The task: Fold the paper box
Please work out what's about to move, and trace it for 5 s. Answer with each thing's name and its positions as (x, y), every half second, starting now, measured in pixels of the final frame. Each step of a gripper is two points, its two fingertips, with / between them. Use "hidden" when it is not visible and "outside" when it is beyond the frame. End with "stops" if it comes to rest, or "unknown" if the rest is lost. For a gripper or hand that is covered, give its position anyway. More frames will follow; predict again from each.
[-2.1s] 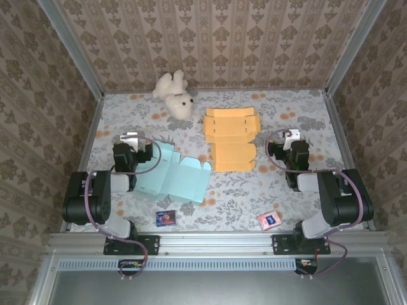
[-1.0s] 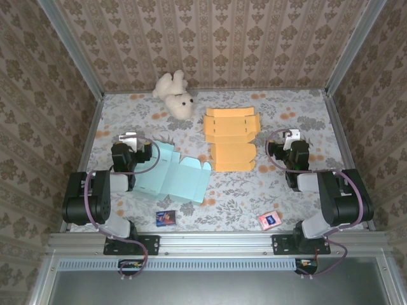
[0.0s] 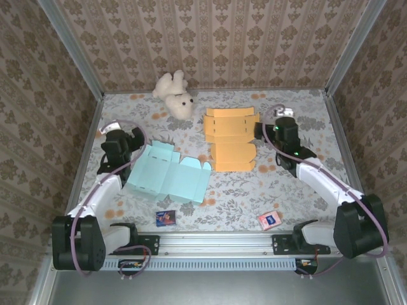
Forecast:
orange paper box: (232, 138) (232, 138) (232, 138) (235, 142) (238, 149) (239, 149) (240, 149) (240, 150) (237, 148) (235, 147) (233, 147)
robot's left gripper: (113, 140)/(135, 130) (149, 143)/(170, 136) (164, 144)/(183, 139) (175, 138)/(194, 133) (190, 135)/(208, 132) (201, 130)/(215, 128) (207, 130)/(211, 130) (211, 130)/(212, 130) (202, 122)/(202, 122) (198, 128)/(198, 128) (203, 131)/(203, 131)
robot's right gripper: (260, 124)/(284, 126) (223, 135)/(244, 132) (218, 149)/(238, 145) (221, 156)/(241, 153) (222, 162)/(242, 159) (236, 156)/(257, 153) (241, 155)/(262, 153) (241, 155)/(262, 153) (230, 130)/(251, 123) (234, 119)/(241, 105) (250, 113)/(254, 98)

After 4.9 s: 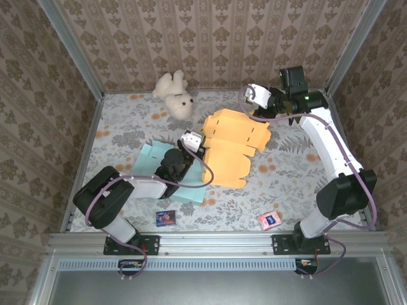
orange paper box: (233, 146) (235, 149) (236, 150) (236, 151) (236, 151) (237, 153) (237, 157) (238, 161) (238, 166) stops
robot's left gripper: (202, 131)/(202, 131) (206, 132)/(206, 132) (206, 133)/(207, 133) (207, 133)/(207, 133) (207, 133)/(207, 133) (208, 134)/(208, 134) (185, 131)/(190, 132) (209, 150)/(211, 151) (214, 147)/(215, 147) (215, 133)/(216, 133) (227, 139)/(227, 139)
robot's right gripper: (250, 113)/(255, 98) (252, 123)/(254, 110) (253, 127)/(254, 117) (255, 129)/(256, 121) (255, 130)/(256, 123) (256, 126)/(256, 126) (257, 129)/(257, 128) (255, 137)/(255, 137) (256, 139)/(256, 139) (256, 140)/(256, 140) (256, 143)/(256, 143)

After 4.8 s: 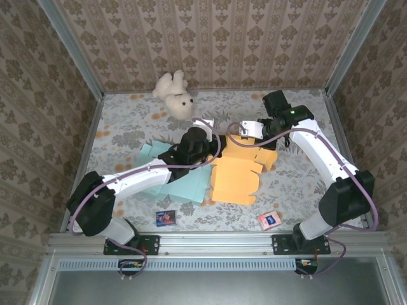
orange paper box: (240, 167) (240, 169) (238, 166) (239, 163) (238, 165) (237, 164) (237, 162) (236, 163) (236, 165) (234, 166) (231, 167)
robot's left gripper: (224, 137)/(225, 137) (226, 138)/(227, 138) (211, 150)/(212, 150) (205, 152)/(206, 152) (204, 155)/(204, 155) (206, 157)/(206, 157) (212, 154)/(212, 154) (223, 154)/(223, 154) (213, 150)/(214, 150) (194, 148)/(196, 149) (191, 153)/(195, 154)
robot's right gripper: (255, 141)/(255, 141) (256, 144)/(256, 144) (254, 143)/(254, 142) (254, 142)/(254, 142) (252, 144)/(252, 144) (249, 143)/(249, 143) (250, 142)/(250, 141) (249, 141)/(249, 141) (250, 142)/(250, 141) (241, 140)/(241, 140) (234, 141)/(234, 141)

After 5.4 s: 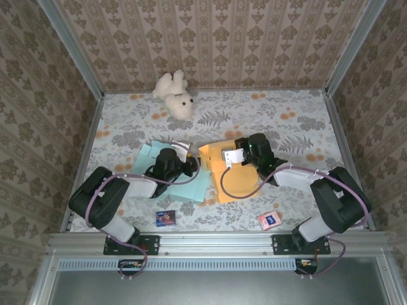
orange paper box: (231, 169) (236, 166) (240, 163) (242, 164) stops
robot's left gripper: (194, 155)/(200, 158) (198, 146)/(204, 149) (198, 145)/(203, 148) (203, 148)/(209, 151) (207, 150)/(212, 154) (210, 151)/(215, 156) (210, 151)/(215, 156) (199, 147)/(206, 154) (203, 147)/(209, 153) (213, 147)/(219, 155) (216, 152)/(221, 157)
robot's right gripper: (236, 142)/(236, 142) (243, 138)/(243, 138) (247, 141)/(247, 140) stops

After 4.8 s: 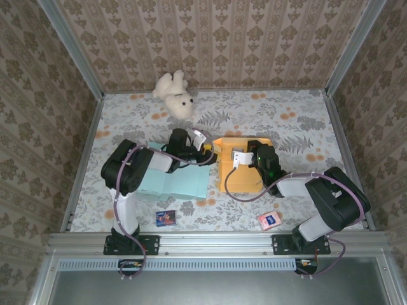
robot's left gripper: (215, 149)/(219, 155) (216, 154)/(220, 159) (216, 155)/(221, 161) (213, 156)/(217, 162) (209, 152)/(213, 158) (214, 153)/(217, 158) (216, 154)/(220, 158) (216, 151)/(220, 155) (216, 149)/(220, 152) (217, 149)/(222, 151) (216, 146)/(219, 147)

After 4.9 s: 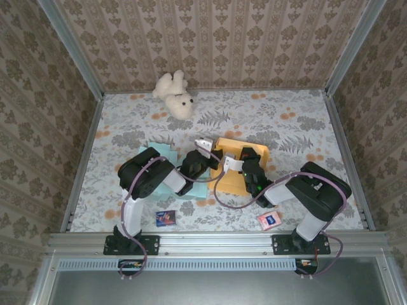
orange paper box: (238, 166) (235, 166) (230, 168) (222, 175) (224, 180) (227, 181) (230, 182) (230, 181) (235, 177) (234, 179) (232, 182)
robot's left gripper: (217, 146)/(221, 148) (215, 146)/(216, 146) (215, 146)/(216, 146) (210, 149)/(211, 149) (221, 156)/(221, 157) (228, 158)/(228, 158) (229, 157)/(230, 158) (229, 157)/(229, 158) (230, 153)/(231, 153) (228, 154)/(229, 155) (227, 156)/(227, 157)
robot's right gripper: (245, 147)/(245, 147) (242, 148)/(243, 148) (238, 153)/(242, 146) (247, 146)/(259, 139) (237, 157)/(250, 153) (243, 165)/(256, 162) (245, 164)/(257, 162) (245, 165)/(257, 164) (245, 162)/(253, 162) (247, 164)/(258, 163) (265, 154)/(277, 155)

